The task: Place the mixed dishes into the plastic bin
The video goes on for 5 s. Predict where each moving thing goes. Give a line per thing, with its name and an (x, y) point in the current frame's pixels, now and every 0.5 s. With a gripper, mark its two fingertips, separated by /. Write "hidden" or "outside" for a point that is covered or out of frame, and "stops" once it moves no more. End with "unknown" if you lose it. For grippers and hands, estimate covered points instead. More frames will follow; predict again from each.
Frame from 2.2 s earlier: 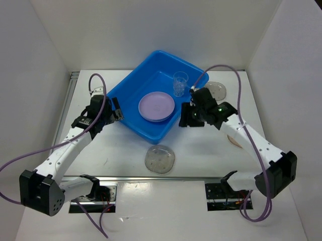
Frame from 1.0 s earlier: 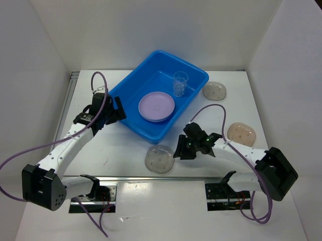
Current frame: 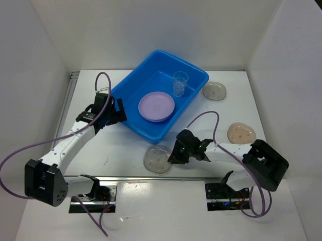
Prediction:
clear speckled glass dish: (158, 159) (159, 158) (158, 135) (157, 111) (155, 104) stops
smoky grey glass dish: (214, 91) (214, 91) (214, 91) (214, 91) (214, 91) (214, 91) (214, 91) (214, 91) (214, 91) (214, 91) (222, 92)
robot's left gripper: (109, 120)/(125, 116) (109, 120)/(125, 116) (109, 120)/(125, 116) (106, 114)/(122, 111) (102, 113)/(119, 109) (103, 111)/(120, 107) (107, 111)/(123, 108) stops
robot's right gripper: (168, 160)/(171, 162) (173, 159)/(173, 159) (183, 172)/(183, 172) (168, 113)/(168, 113) (165, 99)/(165, 99) (165, 96)/(174, 95) (238, 75)/(247, 81) (228, 98)/(234, 102) (223, 96)/(227, 100) (222, 99)/(222, 99) (233, 99)/(233, 99)

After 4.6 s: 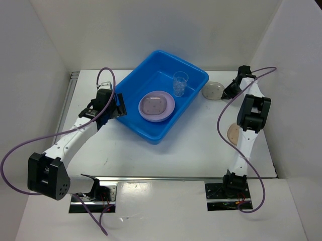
smoky grey glass dish: (213, 91) (225, 92) (195, 60) (158, 92) (154, 102) stops
amber glass dish: (242, 135) (242, 135) (242, 135) (242, 135) (242, 135) (242, 135) (242, 135) (242, 135) (242, 135) (242, 135) (228, 88)
robot's right gripper: (222, 99)/(222, 99) (235, 98)/(235, 98) (223, 56)/(223, 56) (169, 94)/(169, 94) (164, 97)/(171, 97) (201, 77)/(213, 80) (228, 118)/(237, 121) (229, 126)/(233, 128) (230, 131)/(233, 131) (230, 132)/(230, 132) (214, 70)/(214, 70)

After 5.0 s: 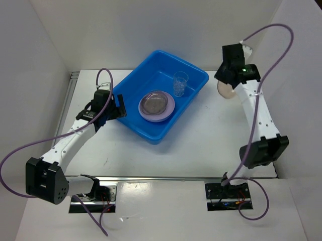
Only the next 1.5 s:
amber glass dish: (227, 87) (160, 83) (156, 97) (154, 103)
robot's right gripper: (220, 78)/(220, 78) (153, 81)/(153, 81) (151, 95)/(152, 95) (143, 93)/(155, 92)

